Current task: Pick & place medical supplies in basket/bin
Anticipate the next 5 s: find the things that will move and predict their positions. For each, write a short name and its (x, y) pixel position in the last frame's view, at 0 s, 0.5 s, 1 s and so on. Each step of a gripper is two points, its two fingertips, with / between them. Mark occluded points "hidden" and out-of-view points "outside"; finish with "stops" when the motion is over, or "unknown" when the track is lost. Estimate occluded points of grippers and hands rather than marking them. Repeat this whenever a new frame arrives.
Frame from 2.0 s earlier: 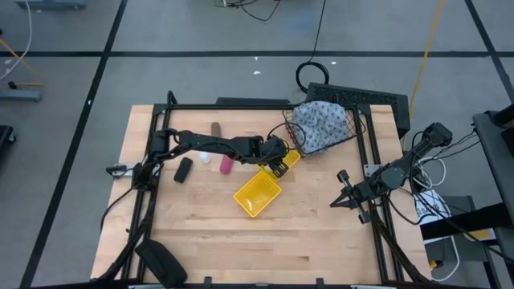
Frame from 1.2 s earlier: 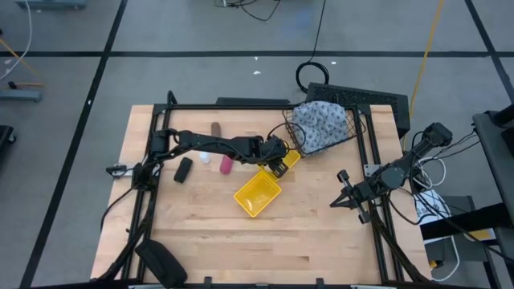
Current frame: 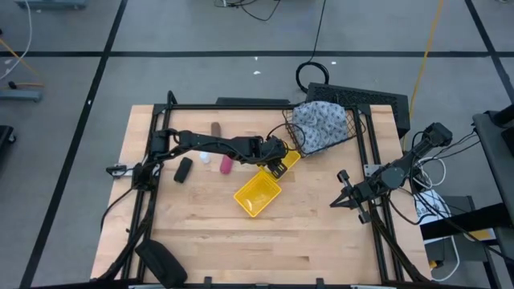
robot's left gripper: (273, 154)/(278, 159) (273, 154)/(278, 159) (272, 153)/(279, 160) (273, 151)/(279, 158) (274, 147)/(280, 154) (250, 138)/(257, 145) (217, 144)/(226, 149) (204, 153)/(213, 156) (197, 151)/(209, 154) stops

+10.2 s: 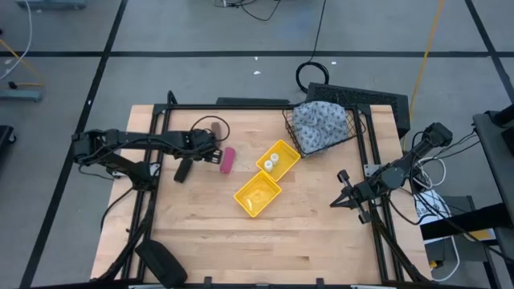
small white bottle: hidden (247, 147) hidden hidden hidden hidden hidden hidden hidden (276, 175) (276, 175)
robot's left gripper: (204, 153)/(210, 154) (233, 143)/(239, 146) (265, 140)/(270, 146) (283, 157)/(287, 162) (277, 162)/(281, 168) (276, 164)/(280, 169) (275, 169)/(279, 174) (275, 170)/(280, 177) (274, 165)/(282, 174) (256, 153)/(264, 165) (205, 156)/(216, 161)

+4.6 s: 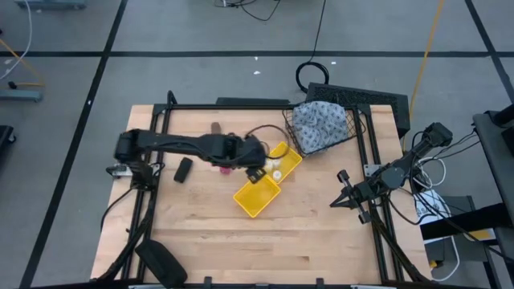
black bandage roll: (183, 169) (183, 169) (183, 169) (185, 169) (205, 166) (244, 177) hidden hidden hidden hidden hidden
robot's left gripper: (251, 152)/(259, 163) (199, 159)/(211, 164) (175, 172)/(188, 174) (176, 173)/(187, 174) (202, 167)/(205, 168) (246, 179)/(248, 181) (252, 187)/(255, 189) (250, 193)/(253, 194) (246, 189)/(249, 191) stops

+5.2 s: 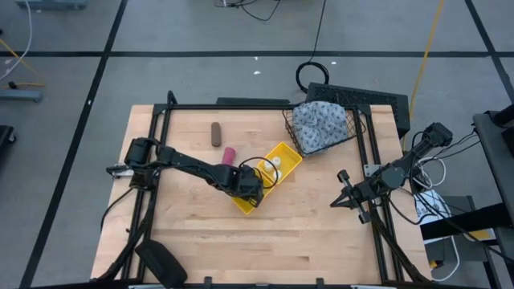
pink bandage roll: (227, 161) (227, 161) hidden hidden (227, 160) (227, 160) (229, 161) (241, 173) (248, 184) (245, 188) (245, 188)
robot's left gripper: (246, 190)/(249, 193) (245, 186)/(253, 191) (239, 168)/(247, 173) (227, 151)/(236, 155) (223, 160)/(233, 165) (224, 161)/(233, 165) (227, 158)/(233, 161) (244, 167)/(250, 170) (249, 184)/(254, 189) (245, 187)/(251, 191) (244, 185)/(250, 189)

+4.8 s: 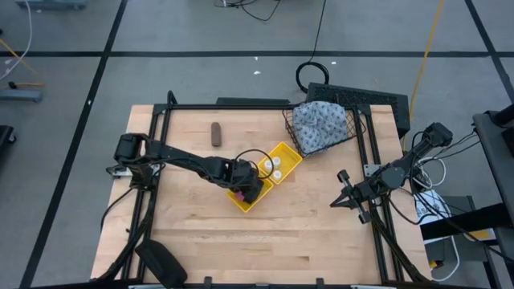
robot's left gripper: (245, 186)/(251, 189) (244, 186)/(250, 189) (246, 187)/(253, 191) (246, 186)/(256, 192) (249, 184)/(257, 189) (247, 179)/(255, 184) (238, 159)/(247, 164) (219, 144)/(230, 148) (210, 130)/(224, 130) (210, 137)/(223, 138) (211, 133)/(224, 134)

